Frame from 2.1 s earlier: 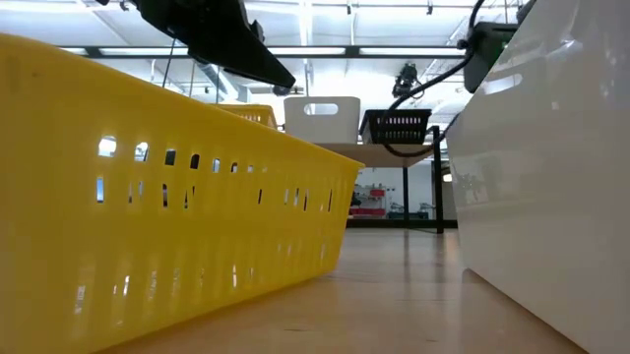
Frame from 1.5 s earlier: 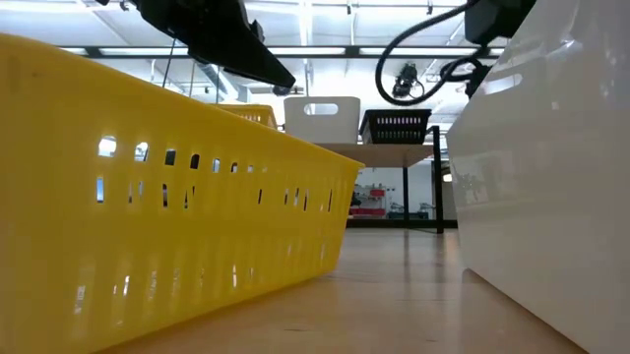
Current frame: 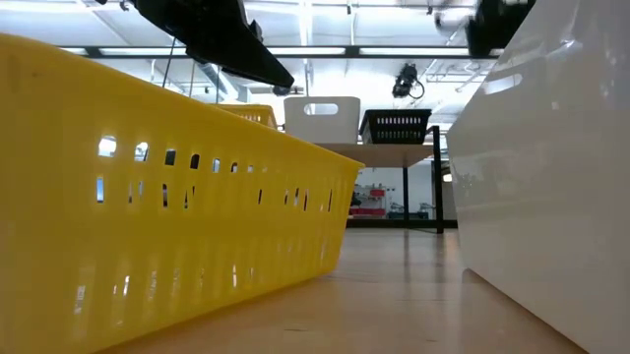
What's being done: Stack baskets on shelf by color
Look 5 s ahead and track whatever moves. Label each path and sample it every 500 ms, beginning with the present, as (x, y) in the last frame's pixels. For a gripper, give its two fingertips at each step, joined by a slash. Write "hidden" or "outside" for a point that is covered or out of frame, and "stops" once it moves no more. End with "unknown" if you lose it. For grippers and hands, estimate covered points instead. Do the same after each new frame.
black slotted basket: (506, 18) (445, 26) (406, 54) (397, 97) (403, 105) (400, 113) (397, 121) stops
white plastic bin: (559, 175) (559, 175) (559, 175) (559, 175) (559, 175) (559, 175) (559, 175) (559, 175) (559, 175) (565, 183) (541, 191)
robot's left gripper: (293, 81)/(289, 77) (297, 75)/(293, 70) (326, 36)/(327, 29) (303, 48)/(306, 44) (294, 42)/(296, 36) (294, 40)/(297, 34) (294, 40)/(296, 34) (294, 40)/(296, 34) (292, 50)/(293, 46) stops
robot's right gripper: (531, 128)/(531, 128) (450, 12)/(450, 12) (405, 47)/(405, 47) (400, 96)/(400, 96) (408, 102)/(408, 102) (401, 98)/(400, 99) (423, 36)/(418, 43) (519, 6)/(505, 25) (573, 25)/(550, 51) outside/(607, 175) (505, 181)/(495, 177)

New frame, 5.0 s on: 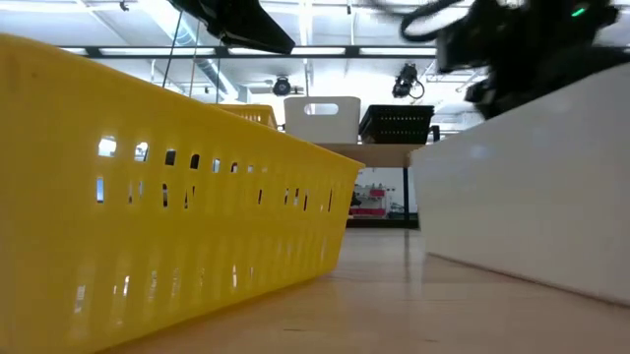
white plastic bin: (541, 191) (519, 195) (497, 199) (497, 199) (497, 199) (509, 199) (457, 150) (390, 89) (323, 29) (322, 59) (324, 87)
robot's left gripper: (292, 49)/(294, 46) (292, 50)/(293, 46) (291, 50)/(293, 47) (291, 48)/(293, 45) (291, 48)/(292, 45) (290, 50)/(292, 46) (289, 51)/(291, 47) (267, 45)/(268, 41) stops
robot's right gripper: (505, 181)/(495, 177) (439, 180)/(437, 175) (595, 77)/(563, 89) (588, 119)/(541, 128) (596, 145)/(547, 152) (569, 150)/(558, 151) (503, 72)/(502, 73) outside outside (324, 17)/(324, 17) (321, 53)/(321, 53)

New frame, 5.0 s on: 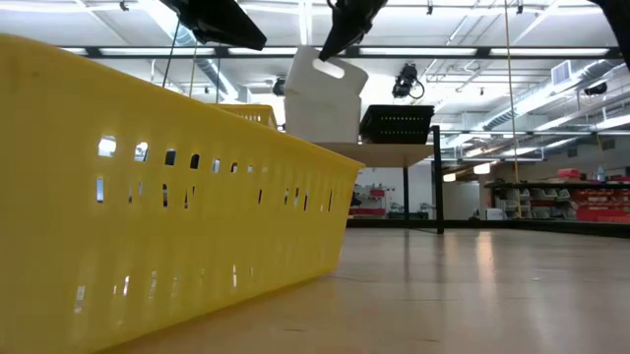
robot's left gripper: (264, 46)/(266, 42) (264, 46)/(266, 42) (264, 46)/(266, 41) (264, 47)/(266, 41) (264, 47)/(266, 42) (271, 33)/(273, 30) (298, 8)/(301, 7) (317, 44)/(315, 51) (321, 65)/(316, 72) (328, 63)/(327, 67) (330, 63)/(330, 64)
robot's right gripper: (321, 53)/(321, 53) (333, 57)/(333, 57) (332, 55)/(333, 56) (343, 58)/(343, 61) (388, 27)/(387, 35) (434, 100)/(431, 109) (438, 134)/(436, 140) (448, 167)/(443, 171) (442, 185)/(437, 184) (445, 189)/(438, 186) (451, 194)/(443, 191)

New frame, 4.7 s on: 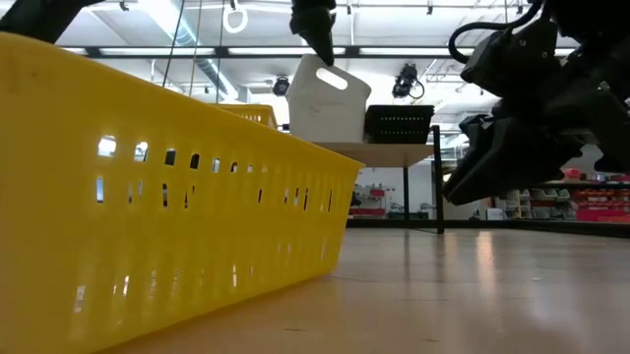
robot's left gripper: (329, 62)/(329, 64) (334, 57)/(333, 60) (330, 64)/(329, 70) (336, 83)/(331, 92) (339, 73)/(334, 83) (338, 71)/(334, 80) (334, 77)/(333, 80) (336, 70)/(335, 72) (338, 65)/(338, 68) (335, 76)/(335, 78) (340, 70)/(340, 75)

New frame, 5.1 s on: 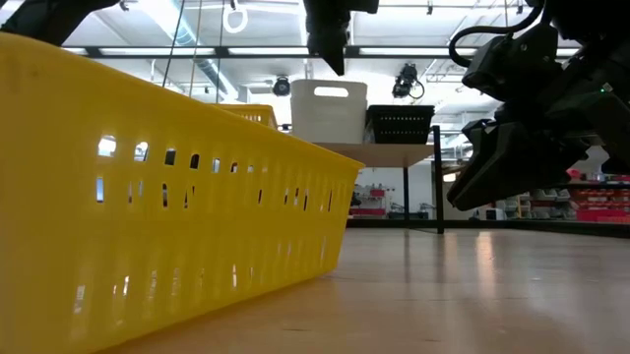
robot's left gripper: (340, 68)/(340, 73) (332, 77)/(332, 82) (320, 91)/(320, 95) (313, 92)/(313, 96) (316, 77)/(317, 82) (348, 43)/(350, 43) (400, 32)/(403, 30) (403, 91)/(406, 92) (398, 92)/(400, 94) (367, 63)/(369, 62) (440, 43)/(447, 35)
robot's right gripper: (456, 199)/(448, 196) (455, 198)/(447, 195) (456, 199)/(448, 196) (456, 199)/(448, 196) (455, 195)/(447, 193) (472, 116)/(464, 120) outside/(626, 84) outside outside (424, 180)/(423, 178) (607, 115)/(596, 122)

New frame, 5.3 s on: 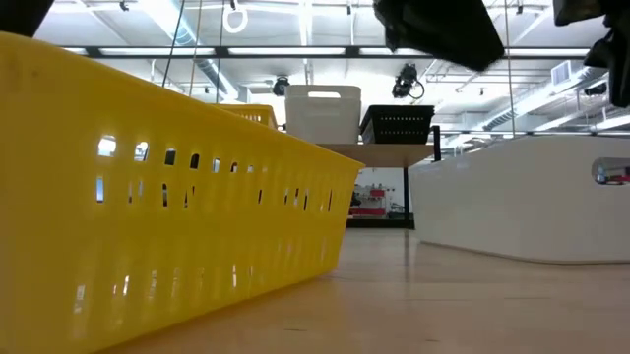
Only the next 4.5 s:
white plastic bin: (532, 200) (532, 200) (532, 200) (493, 198) (479, 162) (437, 78) (376, 21) (341, 13) (323, 19) (322, 30)
robot's left gripper: (483, 62)/(494, 53) (536, 58)/(573, 19) (543, 137)/(587, 123) (527, 173)/(554, 172) (524, 163)/(526, 163) (449, 33)/(449, 32) outside outside outside (296, 29)/(295, 29)
robot's right gripper: outside/(627, 98) outside/(617, 102) (617, 97)/(605, 102) (615, 97)/(603, 102) (615, 97)/(603, 102) (615, 97)/(603, 102) (614, 98)/(602, 102) (610, 97)/(599, 102) (613, 105)/(597, 111) (582, 143)/(569, 148)

